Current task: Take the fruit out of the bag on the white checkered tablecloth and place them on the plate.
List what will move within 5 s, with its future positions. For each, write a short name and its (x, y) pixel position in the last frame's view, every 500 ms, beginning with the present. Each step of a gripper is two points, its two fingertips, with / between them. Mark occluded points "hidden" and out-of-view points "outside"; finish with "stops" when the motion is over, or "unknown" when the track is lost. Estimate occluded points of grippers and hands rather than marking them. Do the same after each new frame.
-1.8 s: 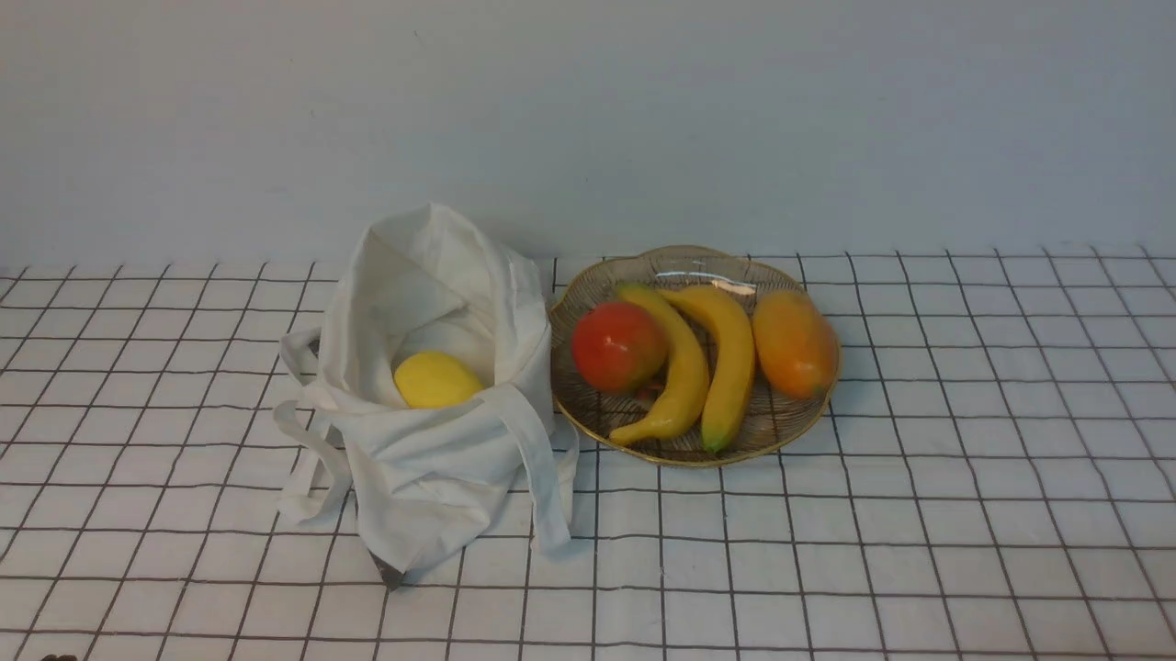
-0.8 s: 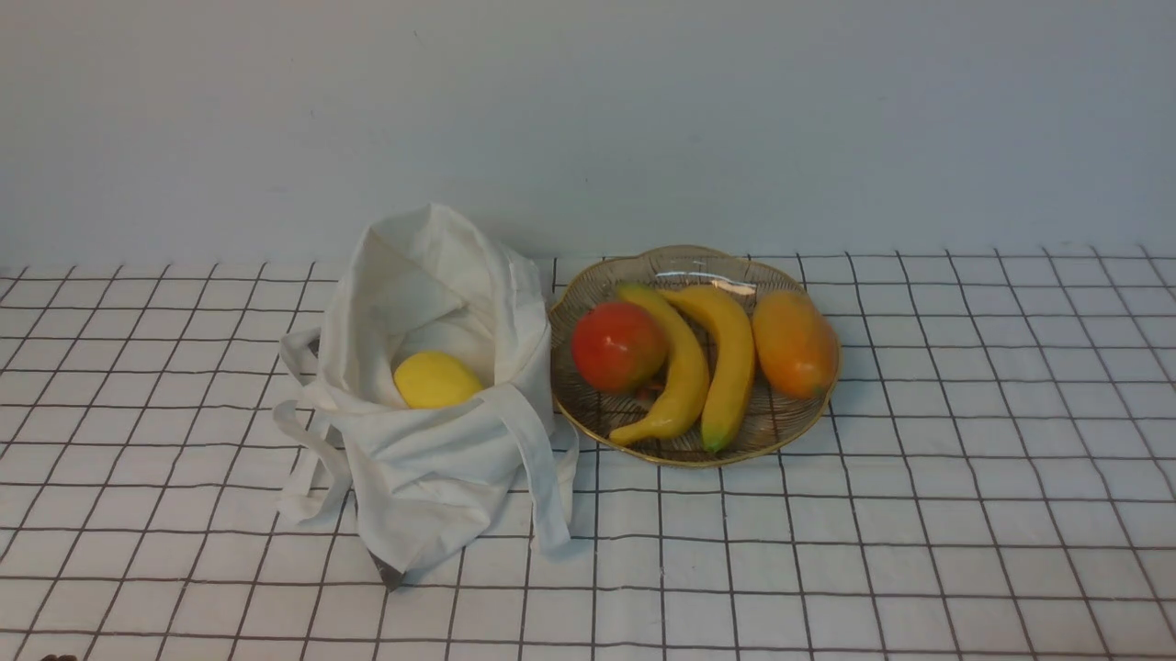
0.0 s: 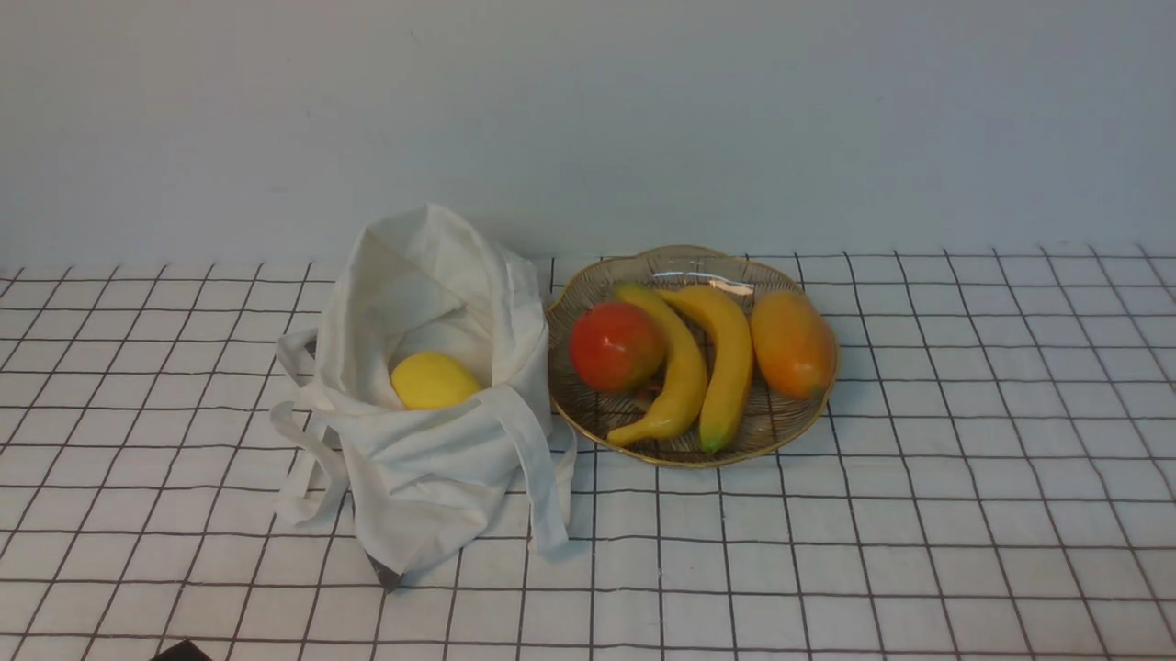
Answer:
yellow lemon: (437, 384) (437, 384) (437, 384) (437, 384) (437, 384) (435, 360) (440, 339) (464, 329) (455, 335) (458, 351) (448, 351)
white cloth bag: (434, 391) (434, 391) (434, 391) (434, 391) (434, 391) (433, 380) (434, 369) stops
robot's left gripper: outside (201, 517)/(201, 517) (397, 372)/(397, 372) (418, 368)/(436, 362) (386, 396)/(459, 359) (387, 393)/(453, 361) (392, 353)/(458, 321) (432, 338)/(497, 308) (409, 337)/(485, 311) (416, 316)/(498, 292) (410, 355)/(488, 340)

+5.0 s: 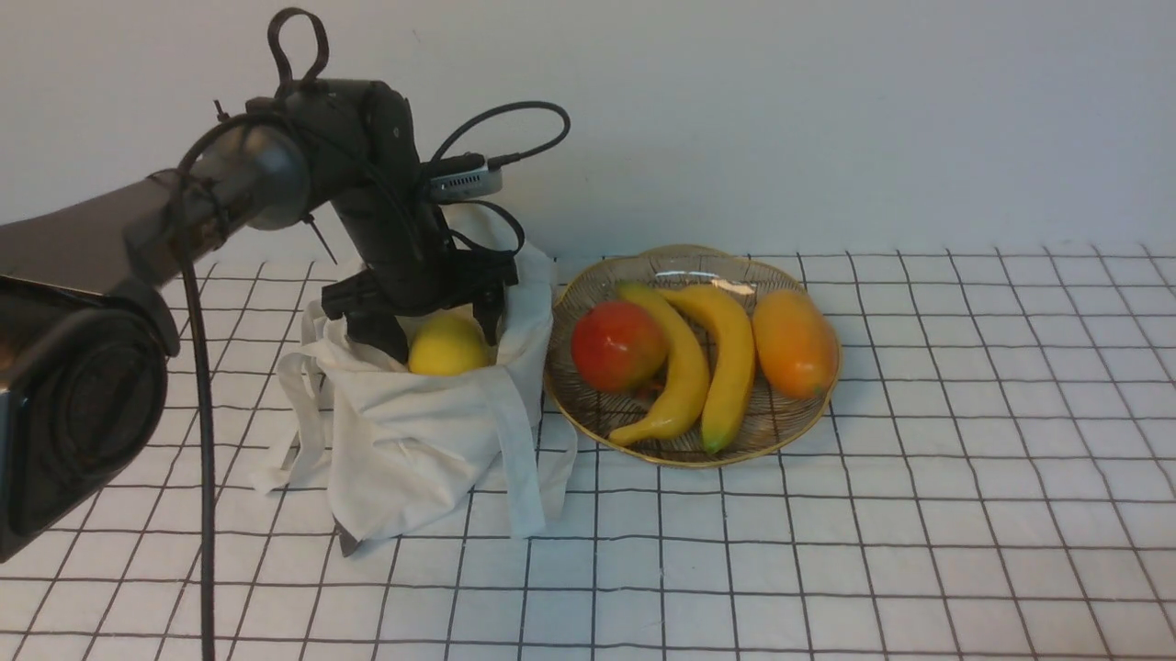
yellow lemon: (448, 351) (450, 329) (592, 316) (706, 308) stops
robot's left gripper: (410, 355)/(488, 340) (421, 320)/(483, 309) (543, 233)/(607, 210) (680, 303)/(746, 286) (661, 288)/(744, 275) outside (393, 194)/(393, 194) (284, 551)/(284, 551) (255, 656)/(255, 656) (141, 633)/(141, 633) outside

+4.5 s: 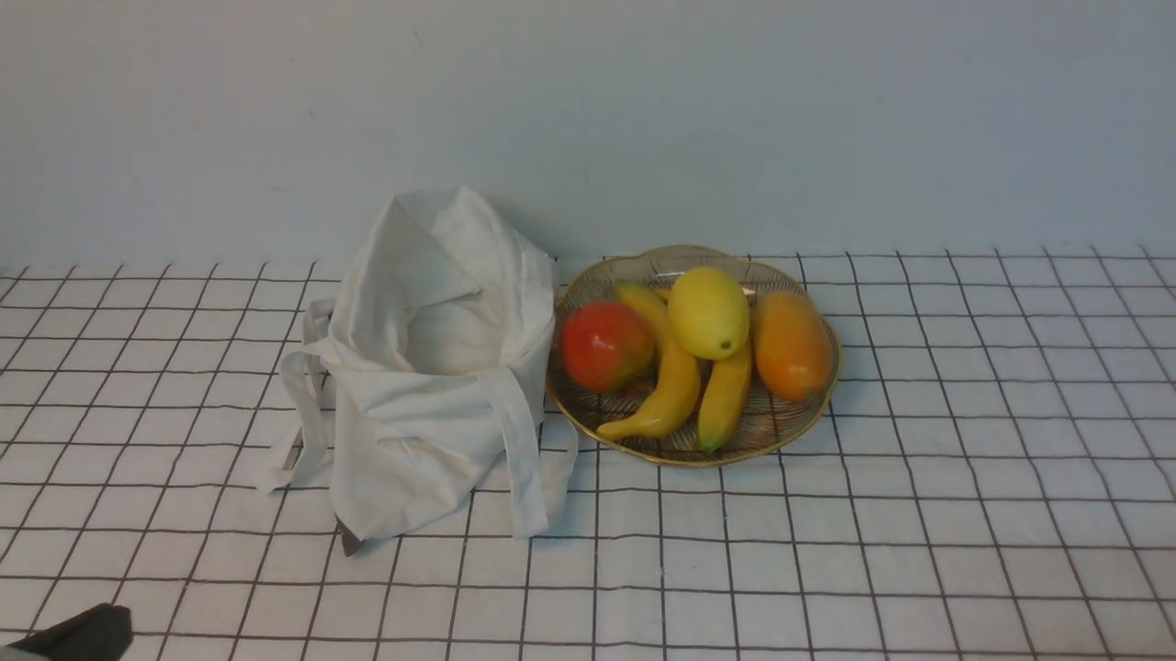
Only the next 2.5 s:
robot's left gripper: (141, 633)/(141, 633) outside outside stops

